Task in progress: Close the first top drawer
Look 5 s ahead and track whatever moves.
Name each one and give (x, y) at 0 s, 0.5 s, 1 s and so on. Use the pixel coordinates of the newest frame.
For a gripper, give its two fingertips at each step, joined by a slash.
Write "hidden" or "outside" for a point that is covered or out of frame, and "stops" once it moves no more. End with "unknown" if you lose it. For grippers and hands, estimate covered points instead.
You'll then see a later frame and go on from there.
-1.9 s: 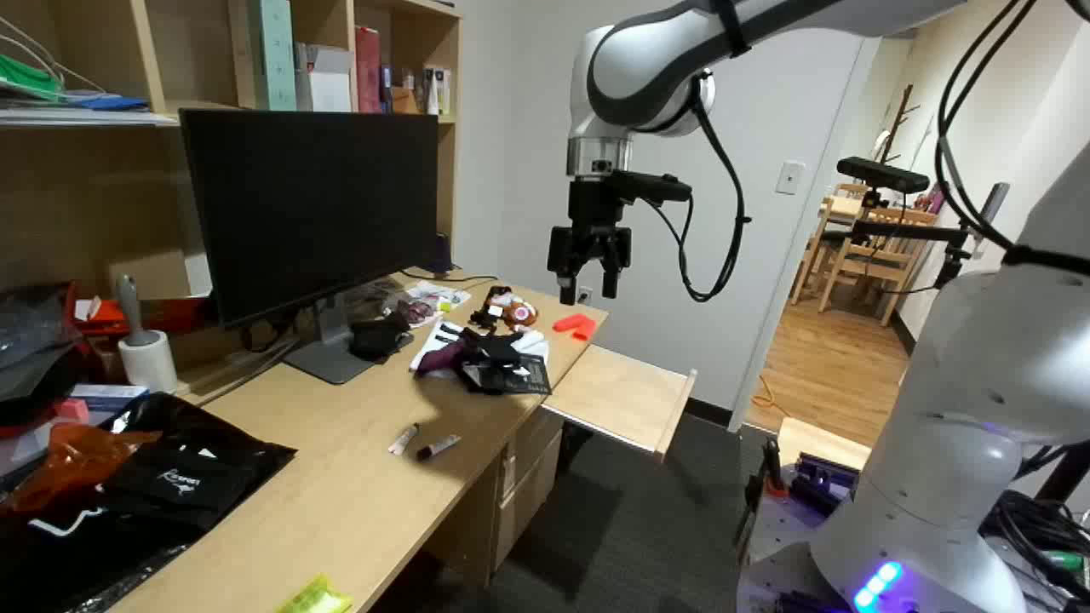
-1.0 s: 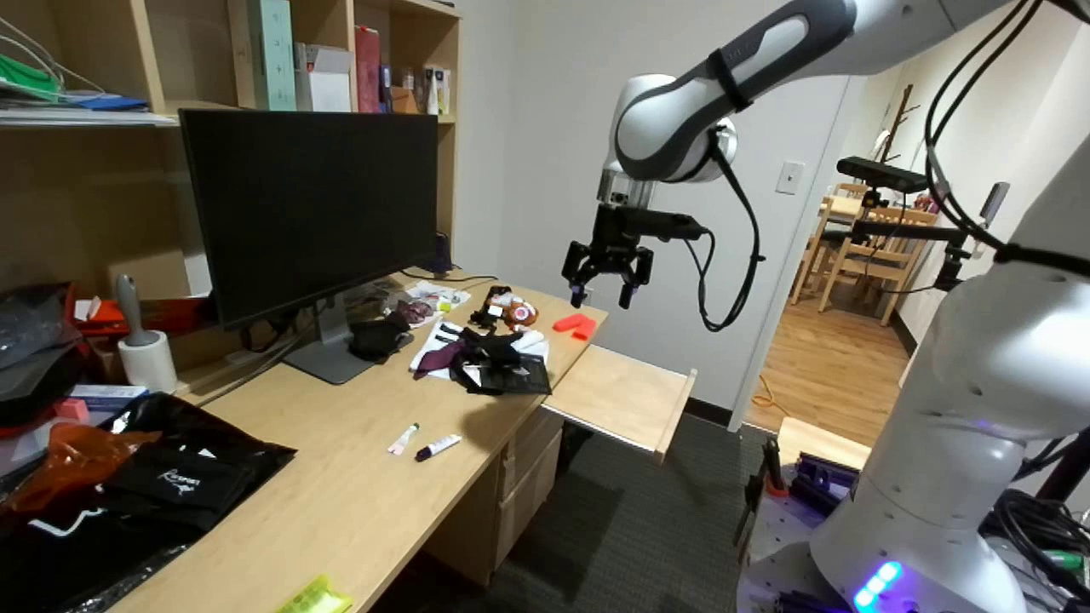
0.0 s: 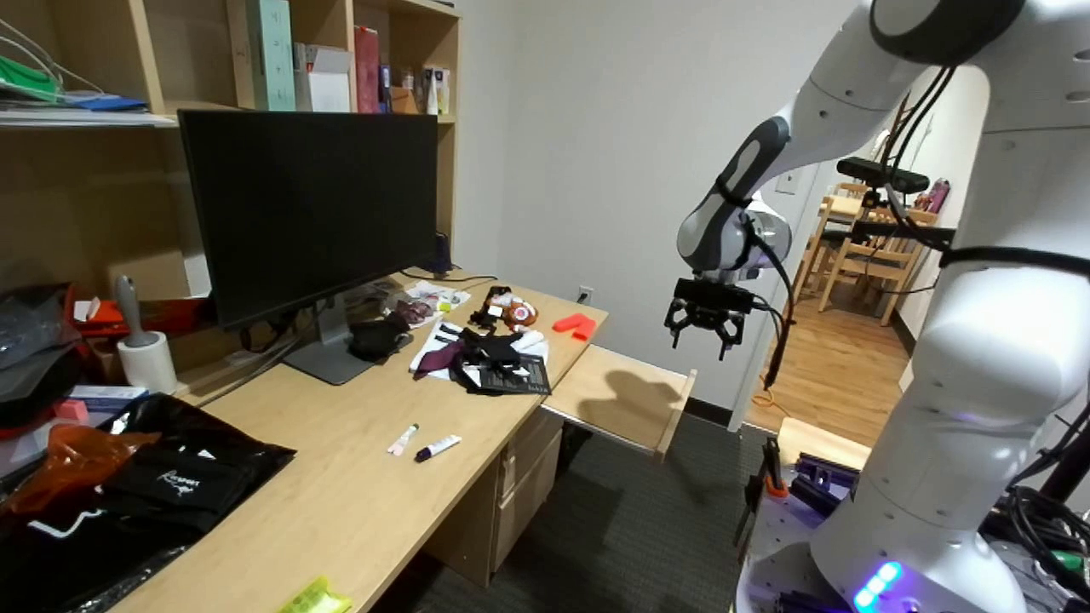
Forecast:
shallow wooden drawer: (618, 397) (618, 397) (618, 397) (618, 397) (618, 397) (618, 397) (618, 397) (618, 397) (608, 393) (591, 387) (579, 383)
gripper: (719, 358)/(677, 347) (710, 359)/(669, 347) (728, 389)/(688, 379) (730, 405)/(693, 395) (740, 403)/(704, 392) (760, 404)/(723, 392) (758, 403)/(722, 392) (734, 417)/(698, 406) (717, 414)/(683, 402) (702, 407)/(669, 394) (675, 389)/(643, 376)

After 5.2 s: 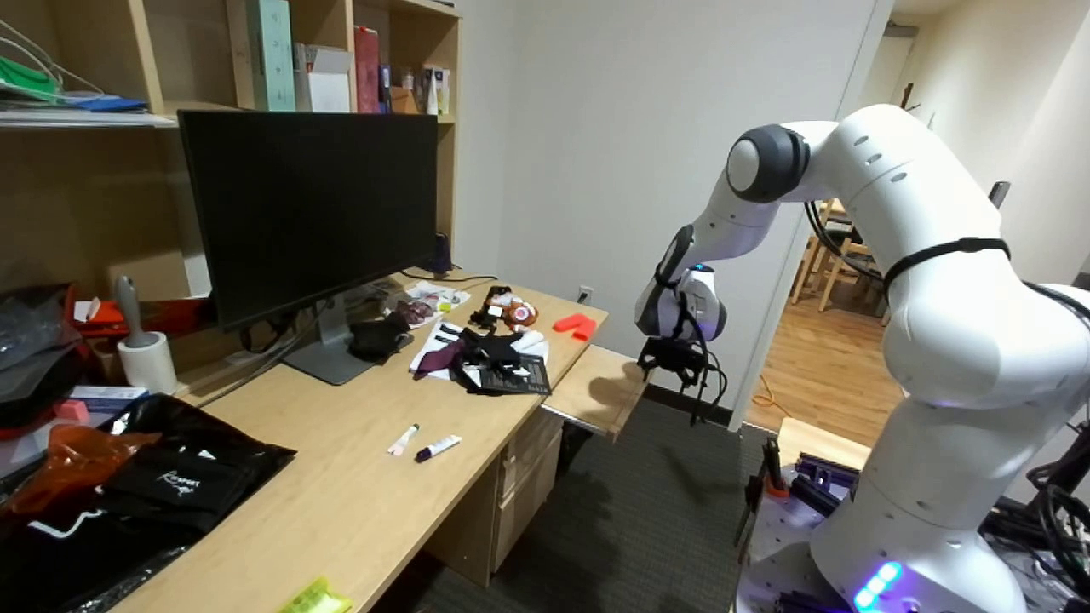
shallow wooden drawer: (576, 381) (576, 381) (576, 381) (573, 380) (562, 376) (552, 373) (547, 371) (535, 366) stops
gripper: (680, 393)/(647, 380) (722, 405)/(686, 394) (701, 420)/(666, 408) (677, 423)/(643, 410) (664, 408)/(633, 394) (656, 403)/(626, 388) (655, 403)/(625, 389) (639, 395)/(611, 381) stops

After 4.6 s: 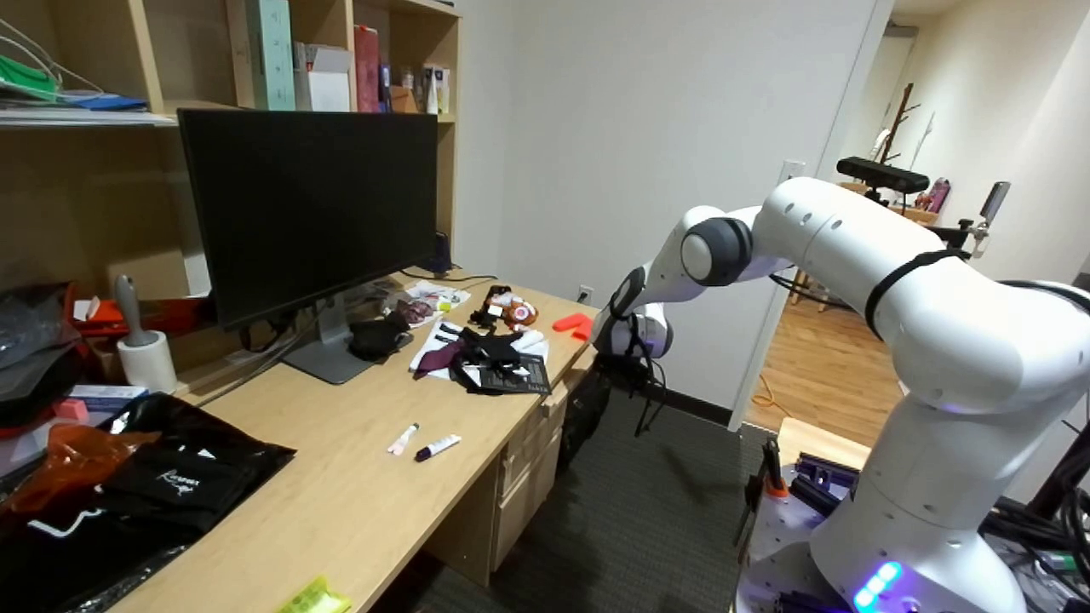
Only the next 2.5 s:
gripper: (631, 397)/(602, 384) (631, 388)/(602, 376) (621, 368)/(590, 356) (657, 346)/(622, 345) (691, 323)/(659, 328) (680, 350)/(652, 361)

